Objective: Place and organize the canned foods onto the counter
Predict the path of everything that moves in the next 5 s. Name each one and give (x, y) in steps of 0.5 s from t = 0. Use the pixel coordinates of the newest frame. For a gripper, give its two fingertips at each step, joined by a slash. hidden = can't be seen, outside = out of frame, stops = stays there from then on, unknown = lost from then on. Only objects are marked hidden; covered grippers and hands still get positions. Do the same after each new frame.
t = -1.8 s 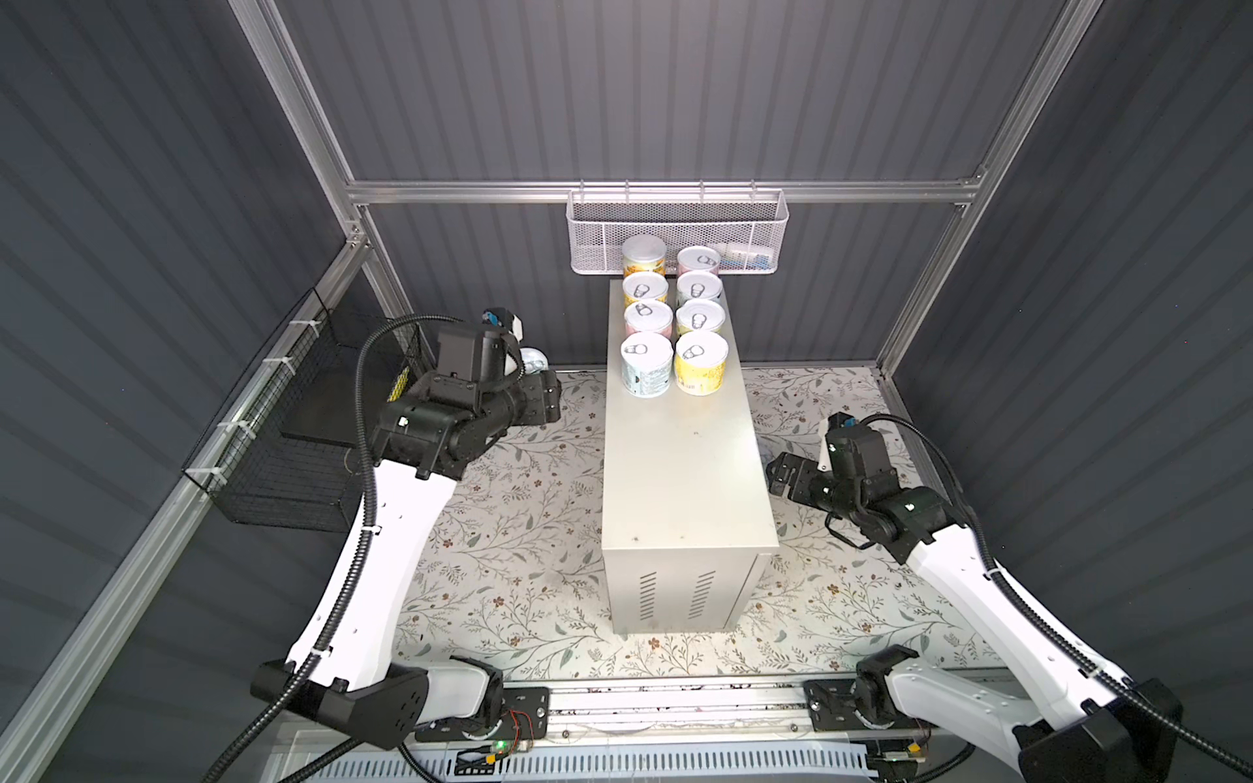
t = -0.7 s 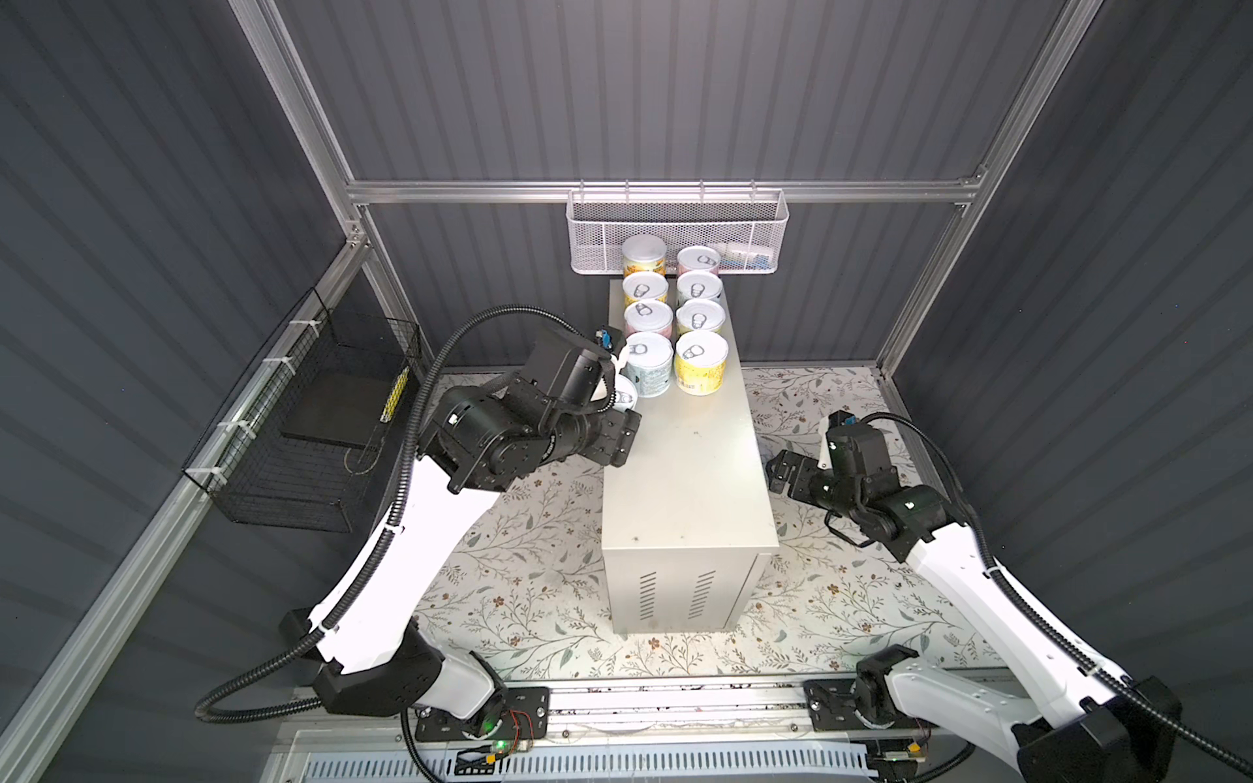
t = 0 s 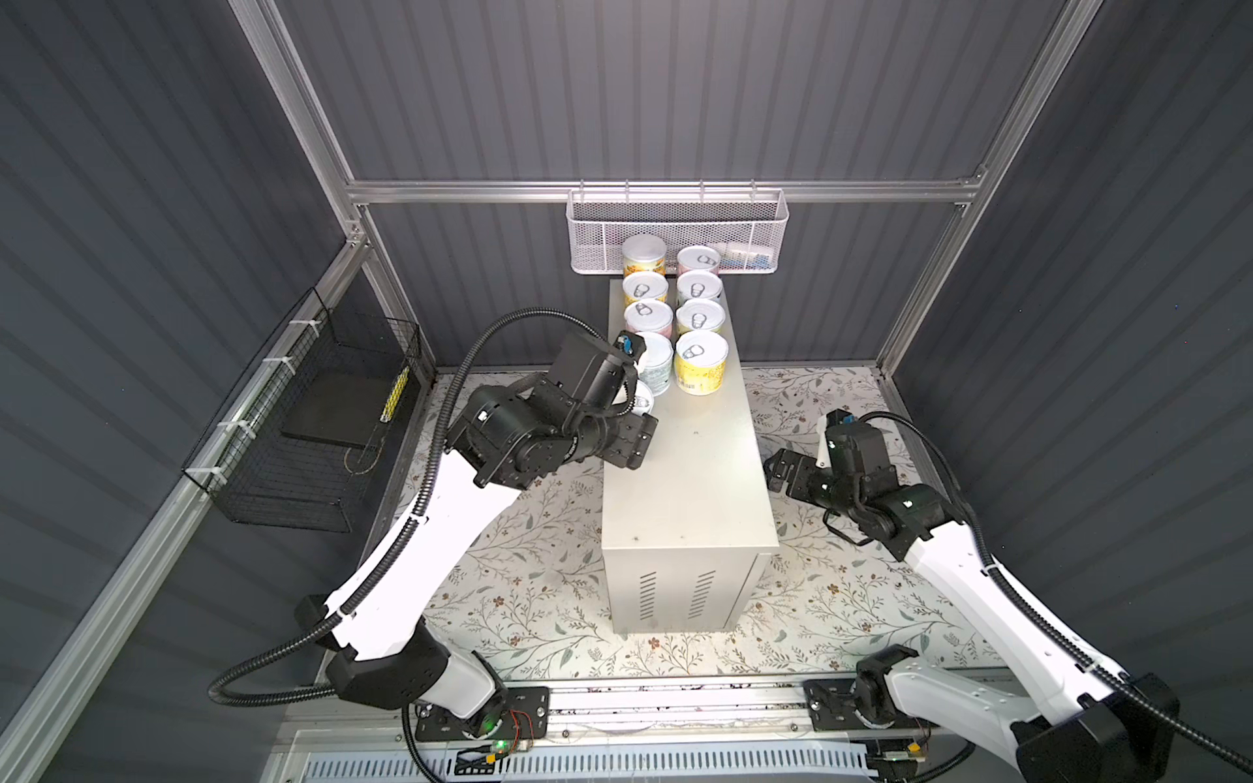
robot's left gripper: (605, 410)/(650, 432) (626, 410)/(670, 433) (625, 401)/(670, 422) (623, 405)/(674, 430) (621, 411)/(660, 430) (611, 408)/(660, 431) (561, 413)/(615, 434) (474, 447)/(532, 445) (487, 439)/(539, 428) (504, 456)/(552, 445) (533, 455)/(574, 445)

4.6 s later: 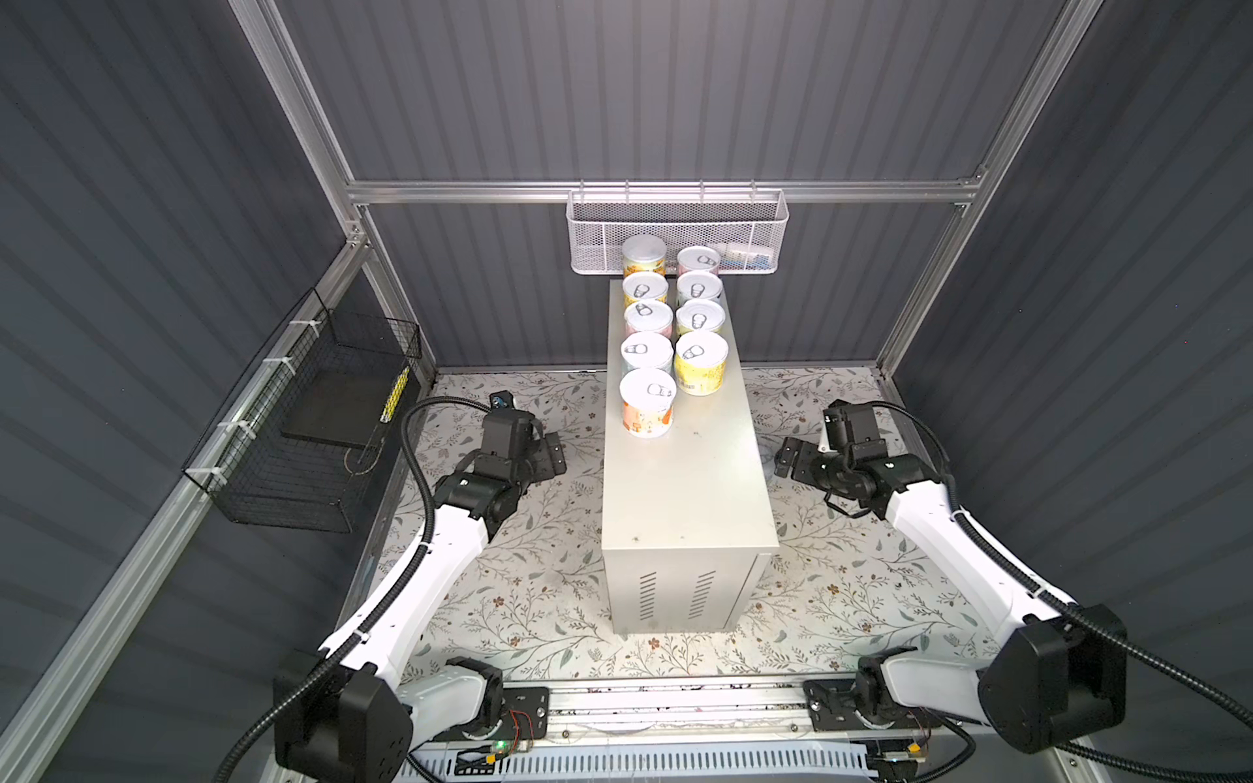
light blue can with white lid: hidden hidden hidden hidden hidden hidden hidden hidden hidden (820, 405) (756, 397)
robot's left gripper: (507, 454)/(554, 444) (536, 456)/(577, 446) (543, 454)/(582, 445) (543, 455)/(583, 447) (544, 455)/(583, 447) (544, 455)/(583, 447) (544, 455)/(583, 447) (537, 447)/(578, 440) (520, 415)/(571, 411) (529, 393)/(581, 396) (543, 396)/(595, 404)
robot's right gripper: (778, 453)/(823, 468) (763, 444)/(806, 456) (746, 436)/(786, 447) (734, 441)/(775, 449) (735, 453)/(772, 459) (735, 457)/(771, 463) (739, 459)/(770, 465) (752, 456)/(785, 462) (790, 428)/(830, 434) (805, 398)/(851, 399) (739, 392)/(783, 383)

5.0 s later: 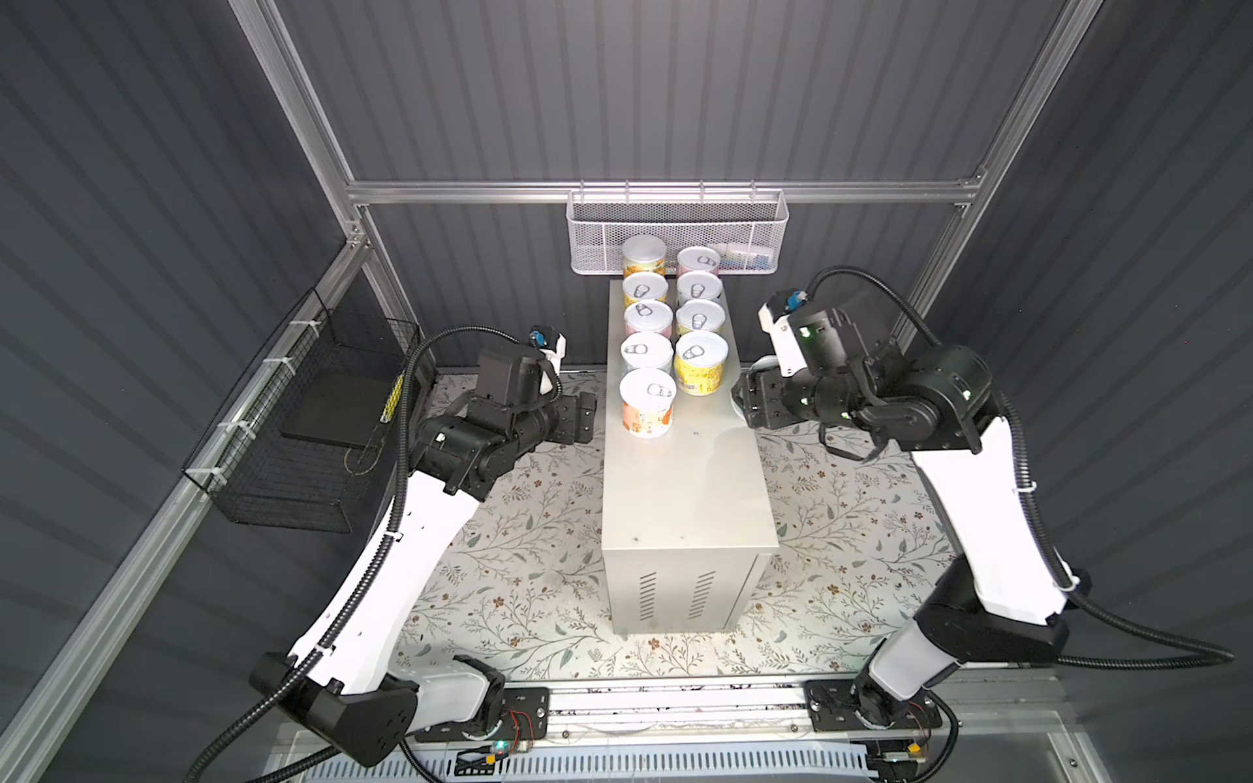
light blue can with white lid: (756, 397) (724, 409) (713, 411) stops
robot's left gripper: (543, 397)/(595, 404) (544, 397)/(595, 405) (546, 397)/(597, 405) (548, 402)/(599, 410) (544, 407)/(595, 416) (543, 408)/(595, 416) (540, 398)/(590, 406) (553, 391)/(601, 399) (567, 388)/(612, 396) stops
robot's right gripper: (734, 391)/(779, 381) (702, 407)/(743, 393) (689, 412)/(730, 397) (675, 411)/(722, 394) (672, 407)/(724, 388) (706, 382)/(760, 364) (740, 392)/(777, 383) (723, 413)/(754, 406) (716, 419)/(745, 412) (706, 418)/(736, 411) (703, 417)/(734, 409)

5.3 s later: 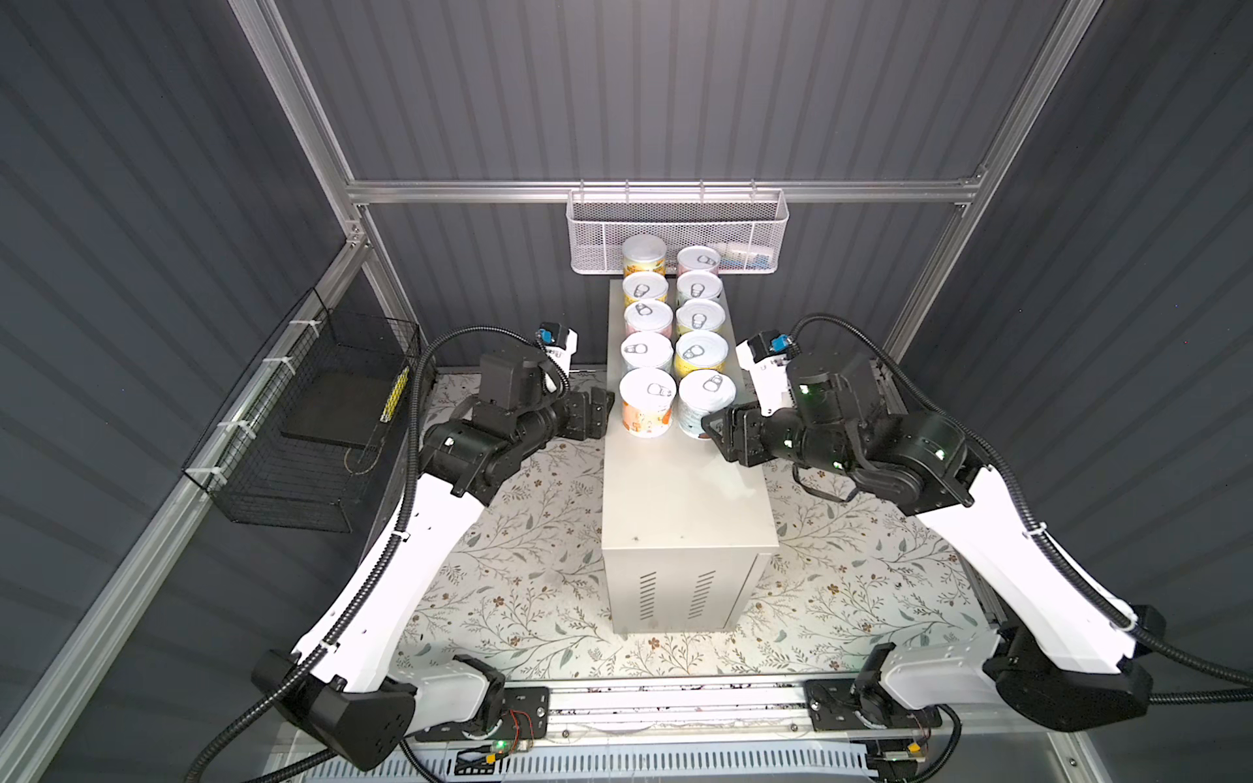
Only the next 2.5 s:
robot's left gripper: (564, 390)/(613, 397) (507, 451)/(559, 444) (484, 484)/(534, 475) (479, 494)/(527, 487) (475, 476)/(522, 469) (473, 485)/(520, 477)
robot's right gripper: (702, 418)/(733, 410) (785, 447)/(839, 449) (804, 491)/(859, 495) (798, 473)/(853, 476) (834, 482)/(885, 493) (829, 461)/(878, 470)

